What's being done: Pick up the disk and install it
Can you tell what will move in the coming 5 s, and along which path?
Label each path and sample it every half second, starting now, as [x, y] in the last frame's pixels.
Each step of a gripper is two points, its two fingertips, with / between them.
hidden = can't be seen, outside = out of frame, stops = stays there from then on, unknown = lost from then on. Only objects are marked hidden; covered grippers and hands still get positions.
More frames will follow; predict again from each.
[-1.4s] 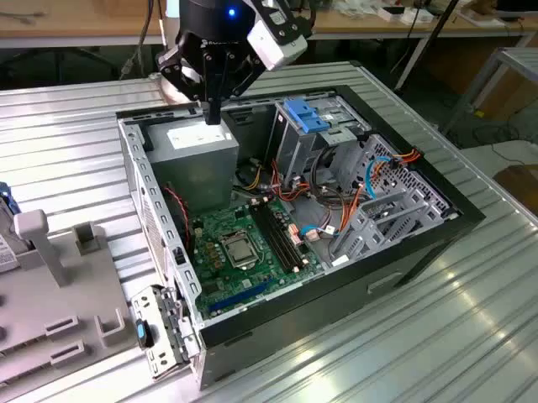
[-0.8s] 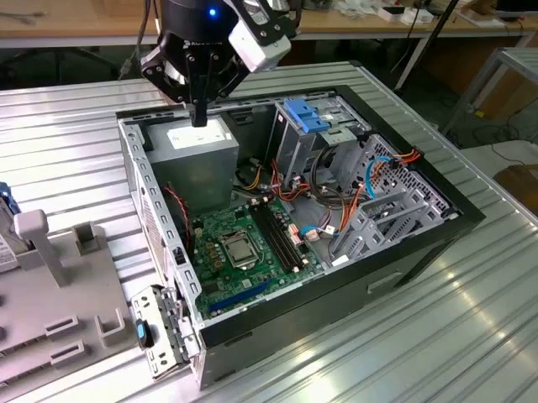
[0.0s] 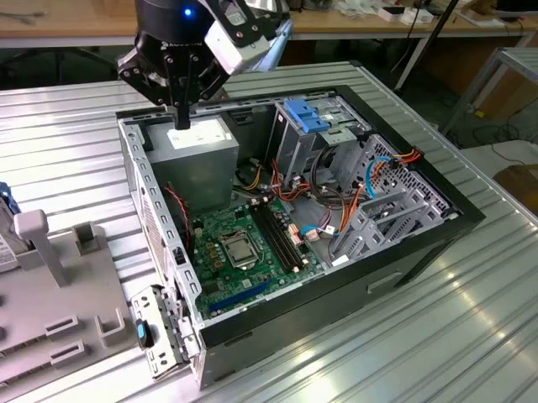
gripper: [180, 126]/[179, 126] [168, 127]/[168, 127] [151, 130]/[151, 130] [139, 132]/[138, 132] [129, 133]/[128, 133] [117, 135]/[117, 135] [108, 137]/[107, 137] [95, 139]/[94, 139] [83, 140]/[83, 140] [64, 143]/[64, 143] [50, 145]/[49, 145]

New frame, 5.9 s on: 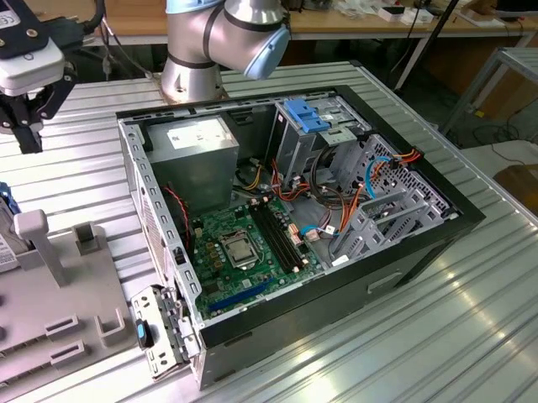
gripper: [26, 149]/[25, 149] [6, 151]/[6, 151] outside outside outside outside outside outside outside outside outside

